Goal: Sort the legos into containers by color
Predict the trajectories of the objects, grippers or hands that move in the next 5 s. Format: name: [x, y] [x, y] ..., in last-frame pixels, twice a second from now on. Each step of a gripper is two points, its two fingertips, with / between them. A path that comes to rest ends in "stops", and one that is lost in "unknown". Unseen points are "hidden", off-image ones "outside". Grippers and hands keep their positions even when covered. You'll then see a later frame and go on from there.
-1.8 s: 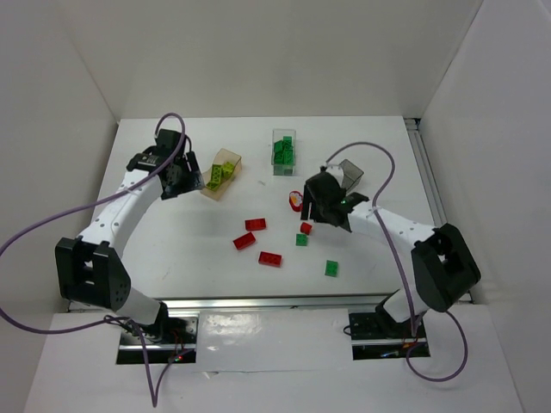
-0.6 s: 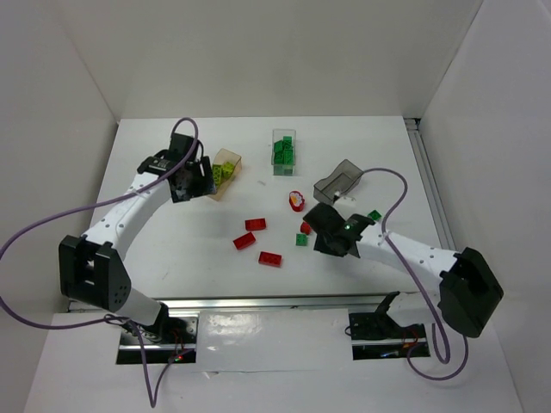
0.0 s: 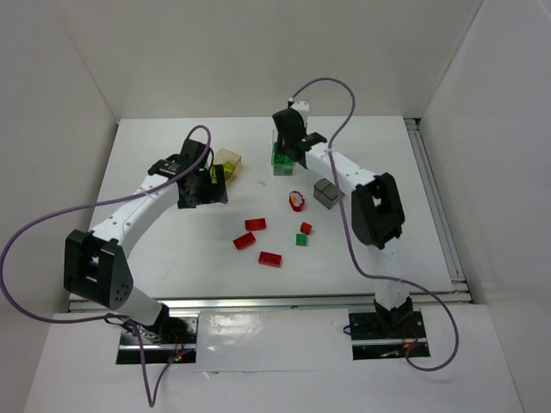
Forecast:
green square lego brick: hidden [375, 216] [375, 216] [372, 216] hidden hidden hidden [285, 149] stops
robot's right gripper: [285, 145]/[294, 146] [295, 151]/[314, 153] [374, 205]/[392, 220] [367, 211]/[382, 224] [345, 185]/[354, 190] [288, 153]/[297, 155] [286, 147]/[298, 149] [286, 203]/[308, 204] [290, 238]/[308, 238] [295, 238]/[305, 237] [288, 151]/[297, 152]

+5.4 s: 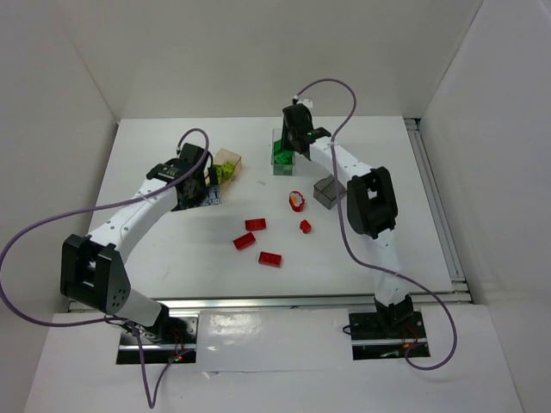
small red lego brick: [306, 226] [306, 226] [306, 226] [306, 226] [308, 228] [326, 200] [338, 183] [341, 180] [341, 180] [341, 180] hidden
rounded red lego with flower print: [296, 201] [296, 201] [296, 201] [296, 201] [296, 201] [296, 201] [296, 201] [296, 201] [296, 201] hidden [331, 190]
robot's right gripper: [285, 143]/[294, 144] [283, 144]/[298, 145] [287, 160]/[304, 161] [291, 216]/[316, 214] [302, 225]/[307, 224] [325, 192]/[332, 193] [330, 173]/[346, 176] [292, 203]/[315, 199] [290, 205]/[303, 202] [308, 179]/[322, 179] [323, 182]/[347, 186]

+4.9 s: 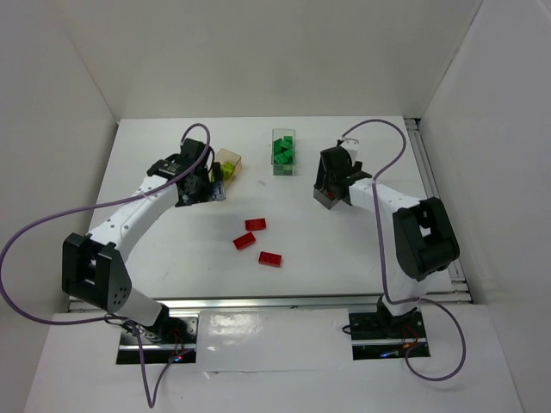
long red lego brick: [256, 225] [256, 225] [256, 225] hidden hidden hidden hidden [330, 191] stops
robot's left gripper: [191, 203]/[219, 198] [185, 205]/[213, 200] [158, 203]/[186, 189] [160, 206]/[188, 192] [163, 205]/[191, 192] [164, 205]/[192, 192] stops
robot's right gripper: [325, 181]/[346, 185] [282, 194]/[308, 191] [241, 226]/[267, 220] [236, 228]/[261, 222] [247, 224]/[260, 222] [286, 179]/[299, 180] [327, 177]/[340, 179] [324, 178]/[340, 181] [255, 248]/[277, 236] [259, 268]/[275, 253] [277, 241]/[286, 236]

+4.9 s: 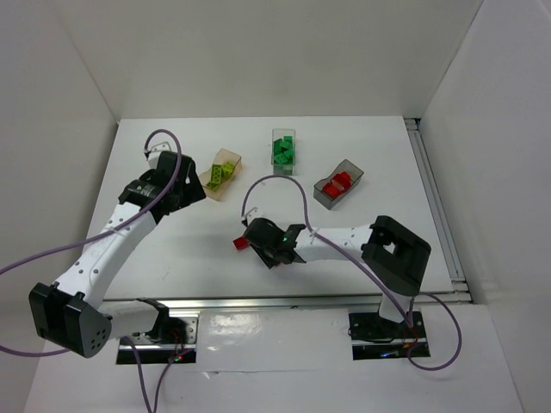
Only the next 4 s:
long red lego brick: [272, 259] hidden [330, 190] stops
long red lego brick: [244, 241] [244, 241] [244, 241] [244, 241] [244, 241] [245, 239] [254, 230] [305, 201] [338, 185]
robot's right gripper: [269, 256]/[277, 250] [323, 184]/[333, 186] [325, 176]/[345, 181] [291, 190]/[313, 189] [245, 247]/[265, 231] [240, 244]/[257, 225] [243, 233]/[249, 226] [327, 176]/[337, 176] [331, 177]/[353, 182]

